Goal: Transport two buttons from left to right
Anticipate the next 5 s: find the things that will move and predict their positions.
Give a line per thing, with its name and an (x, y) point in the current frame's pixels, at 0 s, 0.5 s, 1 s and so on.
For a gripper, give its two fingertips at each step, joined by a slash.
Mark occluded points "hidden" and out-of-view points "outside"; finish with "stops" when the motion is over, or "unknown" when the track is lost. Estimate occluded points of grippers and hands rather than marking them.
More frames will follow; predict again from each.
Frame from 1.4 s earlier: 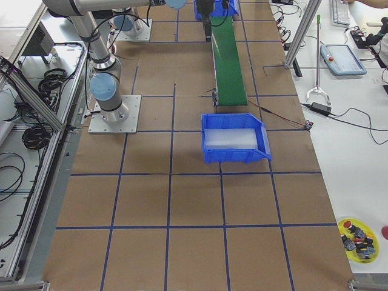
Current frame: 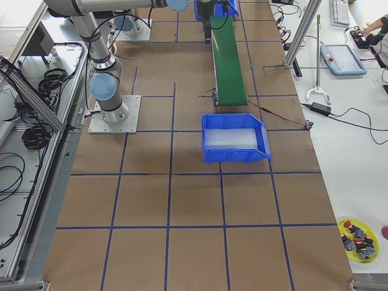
robot's left gripper: outside outside outside outside outside outside (207, 1)/(208, 7) (206, 4)/(206, 10) (205, 6)/(205, 11) (204, 8)/(204, 11) (204, 2)/(204, 4)

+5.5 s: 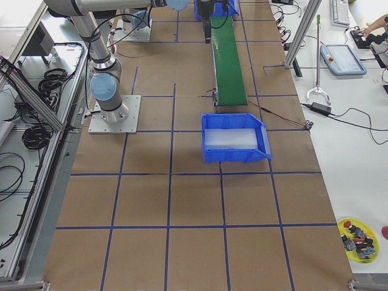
yellow-capped push button: hidden hidden hidden hidden (222, 21) (222, 24) (223, 27) (223, 29) (223, 31) (224, 33) (224, 35)
robot's left gripper: outside outside outside/(221, 2) (223, 14)/(224, 17) (222, 22)/(223, 25) (223, 23)/(223, 26) (225, 13)/(226, 21) outside/(225, 7) outside outside outside

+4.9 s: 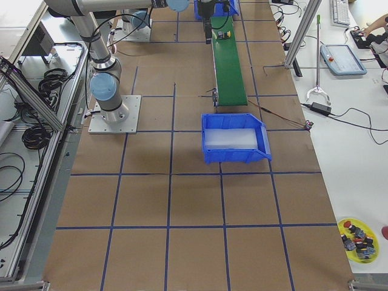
yellow-capped push button: (224, 35) (224, 37) (225, 39) (225, 42) (225, 44) (226, 46) (226, 48) (226, 51) (227, 53) (227, 56) (228, 58)
robot's left gripper: outside outside outside/(217, 4) (217, 2)/(217, 8) (217, 4)/(217, 10) (217, 6)/(217, 11) (217, 5)/(218, 8) outside outside outside outside/(226, 1)

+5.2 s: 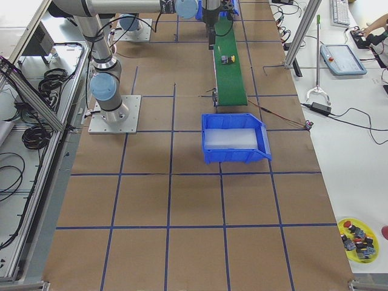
yellow-capped push button: (228, 59) (229, 62) (229, 65) (229, 67) (229, 70) (230, 72) (230, 75) (232, 77) (234, 79) (235, 81) (241, 98)
robot's left gripper: (225, 4)/(225, 7) (221, 13)/(221, 16) (221, 19)/(221, 22) (223, 18)/(222, 22) (226, 4)/(226, 11) outside/(217, 1) outside outside stops
robot's right gripper: (209, 38)/(211, 49) (214, 42)/(217, 53) (216, 47)/(218, 58) (218, 51)/(220, 63) (224, 54)/(227, 66) (233, 60)/(236, 71) (234, 64)/(236, 75) (231, 73)/(233, 84) (228, 80)/(230, 89) (231, 82)/(231, 87) (242, 92)/(244, 98)

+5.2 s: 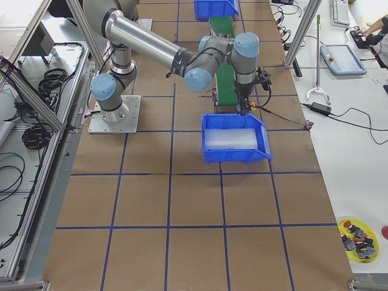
yellow-capped push button: (244, 107) (236, 136) (232, 141) (229, 140) (226, 140) stops
red-capped push button: (224, 37) (224, 40) (224, 42) (225, 44) (225, 46) (226, 48) (226, 51) hidden hidden (227, 58) (228, 60)
robot's right gripper: (241, 110)/(243, 116) (233, 136)/(235, 143) (229, 140)/(230, 147) (223, 139)/(224, 146) (220, 139)/(222, 145) (221, 135)/(224, 148) (225, 128)/(227, 143) (240, 97)/(243, 113) (234, 76)/(238, 89) (229, 55)/(230, 66) (226, 55)/(226, 66)

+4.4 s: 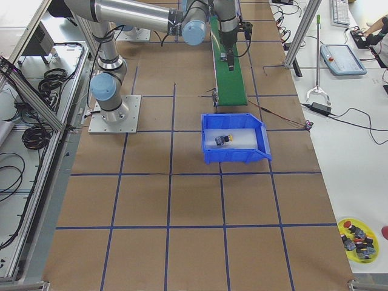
red-capped push button: (227, 57) (228, 59) (228, 61) (228, 64) (229, 66) (229, 69) (230, 71) (230, 73) (230, 75) (232, 76) (236, 73)
robot's right gripper: (230, 58)/(232, 70) (226, 54)/(227, 65) (226, 59)/(226, 70) (231, 63)/(231, 75) (233, 65)/(233, 77) (232, 66)/(232, 78) (230, 65)/(231, 77) (230, 68)/(231, 80) (230, 71)/(230, 82) (229, 77)/(229, 82) (234, 72)/(234, 77)

